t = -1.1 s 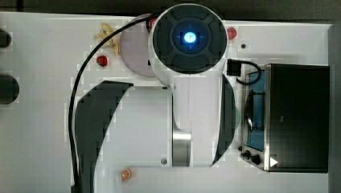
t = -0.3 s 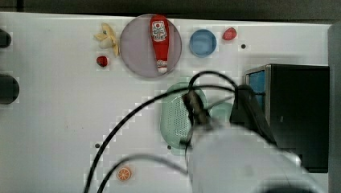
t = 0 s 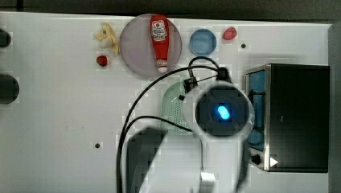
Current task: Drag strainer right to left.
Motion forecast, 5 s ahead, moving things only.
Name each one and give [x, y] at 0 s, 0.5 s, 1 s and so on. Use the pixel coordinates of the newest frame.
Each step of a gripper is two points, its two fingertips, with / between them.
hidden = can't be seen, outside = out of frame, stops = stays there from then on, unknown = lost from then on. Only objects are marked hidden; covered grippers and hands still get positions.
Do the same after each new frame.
green oval strainer: [183, 116] [183, 116] [180, 116] [176, 115] [167, 115] [144, 115] [122, 116] [105, 113] [87, 111] [77, 112] [69, 114]
gripper: [198, 123]/[189, 93] [180, 143]/[176, 121] [171, 123]/[168, 100] [166, 131]/[165, 109] [151, 131]/[149, 110] [128, 127]/[125, 106] [113, 128]/[110, 108] [92, 123]/[92, 102] [72, 123]/[74, 101] [59, 124]/[60, 102] [53, 130]/[52, 109]

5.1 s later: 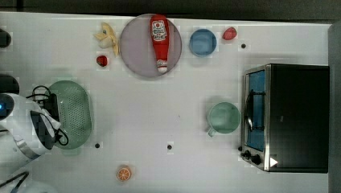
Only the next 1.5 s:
gripper: [56, 135]/[53, 112] [87, 116]/[74, 90] [240, 110]/[218, 71] [268, 127]/[250, 91]

